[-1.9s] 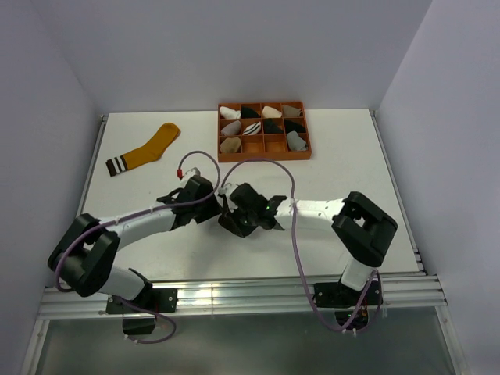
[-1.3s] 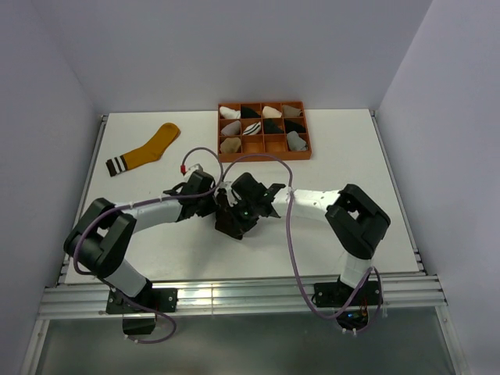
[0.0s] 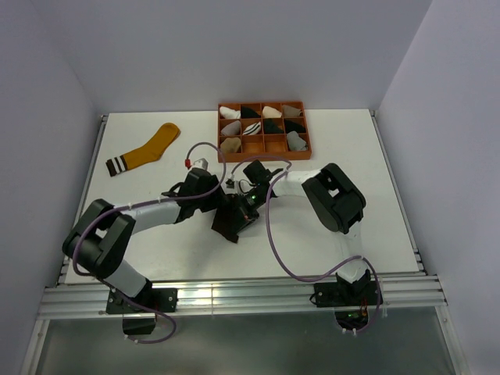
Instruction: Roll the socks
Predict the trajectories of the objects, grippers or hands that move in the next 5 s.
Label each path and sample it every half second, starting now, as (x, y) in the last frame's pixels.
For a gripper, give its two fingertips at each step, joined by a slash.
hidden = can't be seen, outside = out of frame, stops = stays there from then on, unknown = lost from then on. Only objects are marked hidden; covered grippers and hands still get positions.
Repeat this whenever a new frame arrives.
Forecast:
robot's left gripper: (218, 203)/(228, 199) (204, 212)/(218, 202) (209, 231)/(220, 221) (217, 223)/(220, 220) (222, 218)/(225, 216) (222, 218)/(225, 216) (223, 218)/(226, 216) (223, 217)/(226, 215) (223, 217)/(227, 216) (223, 214)/(226, 212) (214, 213)/(227, 205)
robot's right gripper: (232, 233)/(232, 233) (232, 233)/(232, 233) (232, 233)/(232, 233) (233, 231)/(235, 230) (226, 227)/(233, 218) (227, 230)/(234, 222) (227, 230)/(236, 222) (230, 228)/(239, 220) (231, 228)/(241, 220) (232, 225)/(235, 223) (234, 224)/(234, 224)

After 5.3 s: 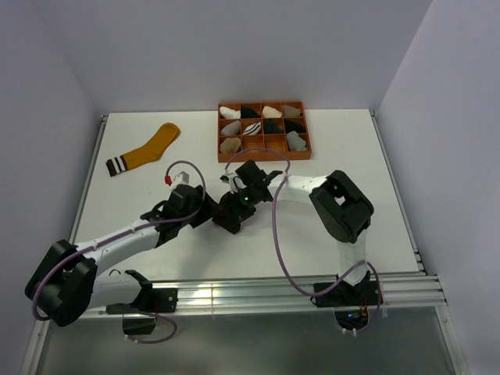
robot's left gripper: (209, 215)/(221, 207) (208, 224)/(220, 216) (215, 220)/(220, 215) (219, 219)/(221, 217) (221, 219)/(223, 216) (221, 219)/(223, 216) (221, 218)/(223, 216) (222, 218)/(225, 216) (221, 216)/(223, 214) (210, 224)/(221, 215) (207, 230)/(219, 220)
robot's right gripper: (230, 227)/(231, 226) (228, 228)/(230, 228) (228, 229)/(229, 229) (233, 222)/(239, 219) (231, 231)/(235, 226) (233, 231)/(239, 225) (231, 229)/(238, 222) (229, 230)/(237, 221) (233, 223)/(233, 223) (231, 227)/(233, 226) (225, 232)/(227, 231)

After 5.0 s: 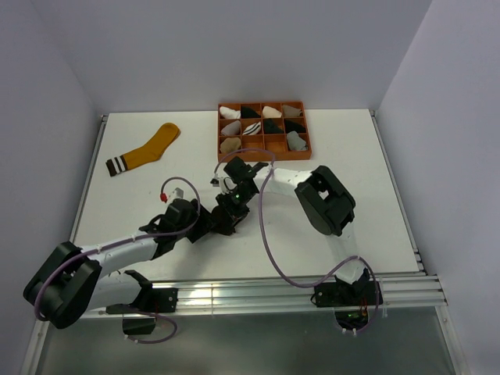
robot's left gripper: (207, 230)/(219, 220) (214, 224)/(217, 220) (222, 219)/(225, 216) (223, 218)/(226, 215) (223, 218)/(226, 215) (223, 218)/(226, 215) (223, 218)/(226, 215) (223, 217)/(226, 215) (217, 216)/(225, 211) (209, 221)/(222, 212) (211, 227)/(223, 218)
robot's right gripper: (225, 232)/(227, 231) (224, 232)/(226, 231) (238, 225)/(244, 221) (227, 221)/(232, 217) (233, 219)/(238, 216) (235, 223)/(241, 220) (230, 222)/(239, 216) (227, 225)/(236, 217) (229, 221)/(229, 221) (230, 227)/(231, 227) (230, 233)/(231, 233)

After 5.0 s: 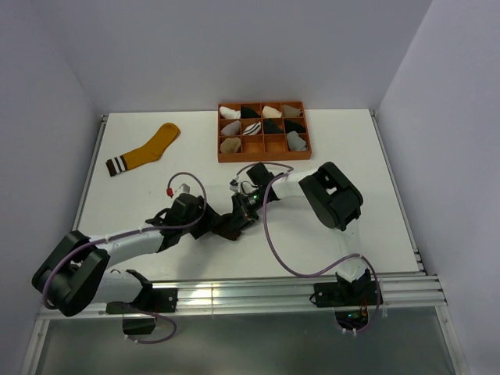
robot's left gripper: (211, 227)/(222, 218) (211, 228)/(225, 217) (209, 232)/(219, 221) (219, 224)/(222, 221) (221, 221)/(224, 219) (222, 221)/(225, 219) (222, 221)/(225, 219) (221, 218)/(224, 216) (206, 215)/(218, 205) (203, 226)/(215, 217) (213, 224)/(223, 215)
robot's right gripper: (230, 233)/(231, 233) (229, 233)/(231, 233) (229, 232)/(231, 233) (229, 230)/(230, 231) (234, 221)/(240, 221) (227, 231)/(235, 224) (229, 234)/(239, 226) (232, 225)/(232, 225) stops

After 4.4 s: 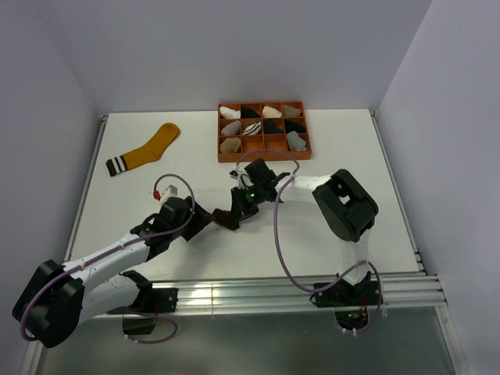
robot's left gripper: (202, 226)/(214, 216) (212, 224)/(223, 214) (219, 222)/(227, 214) (223, 220)/(227, 215) (224, 221)/(229, 217) (225, 221)/(230, 217) (225, 221)/(230, 217) (228, 220)/(234, 216) (224, 222)/(230, 219) stops
robot's right gripper: (230, 224)/(230, 224) (231, 226)/(231, 226) (231, 226)/(231, 226) (232, 223)/(237, 224) (235, 227)/(245, 220) (228, 233)/(238, 223) (226, 229)/(237, 218) (233, 229)/(250, 215) (229, 229)/(246, 216) (230, 238)/(246, 223) (222, 238)/(237, 224)

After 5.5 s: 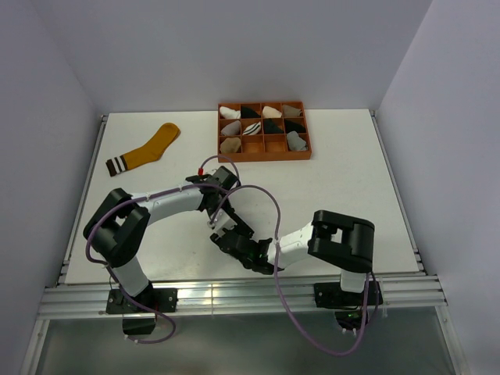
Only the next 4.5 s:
robot's left gripper: (224, 221)/(231, 219) (224, 220)/(230, 218) (204, 201)/(219, 193) (151, 161)/(167, 147) (120, 166)/(141, 153) (122, 169)/(145, 157) (122, 172)/(147, 159) stops
robot's right gripper: (224, 234)/(236, 223) (231, 225)/(231, 224) (231, 227)/(233, 224) (249, 208)/(252, 205) (280, 143)/(285, 141) (282, 144)/(285, 141) (273, 146)/(276, 143) (276, 147)/(278, 145) stops

